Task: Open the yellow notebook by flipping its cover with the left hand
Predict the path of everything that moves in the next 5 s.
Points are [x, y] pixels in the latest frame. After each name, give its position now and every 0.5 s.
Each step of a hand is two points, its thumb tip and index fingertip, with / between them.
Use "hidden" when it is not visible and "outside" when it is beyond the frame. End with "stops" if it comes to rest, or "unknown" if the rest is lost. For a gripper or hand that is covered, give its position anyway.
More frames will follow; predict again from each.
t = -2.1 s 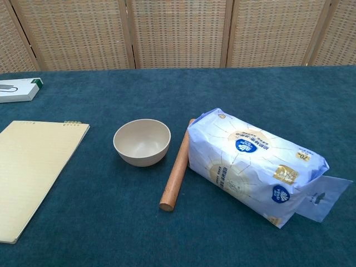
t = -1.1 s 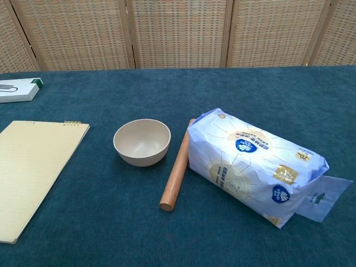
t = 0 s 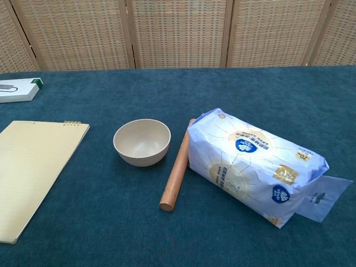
yellow spiral notebook: [22, 172] [22, 172] [22, 172] [22, 172] [23, 171] [23, 171] [23, 171] [24, 170] [27, 165] stops

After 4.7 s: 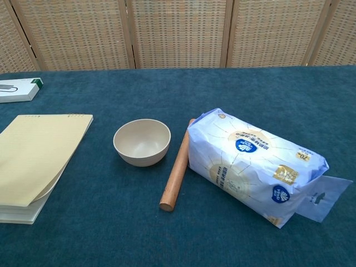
yellow spiral notebook: [29, 162] [29, 163] [26, 167] [19, 176] [15, 182] [11, 185] [11, 184] [13, 172] [14, 160] [21, 126] [32, 122]
left robot hand: outside outside outside outside outside outside outside outside outside [8, 43]/[10, 30] [22, 41]/[19, 40]

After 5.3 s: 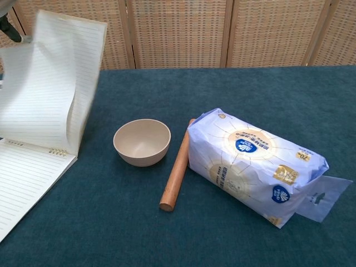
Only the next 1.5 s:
yellow spiral notebook: [39, 119] [44, 145] stops
left robot hand: [31, 39]/[24, 46] [26, 36]/[11, 0] [17, 55]/[6, 0] outside

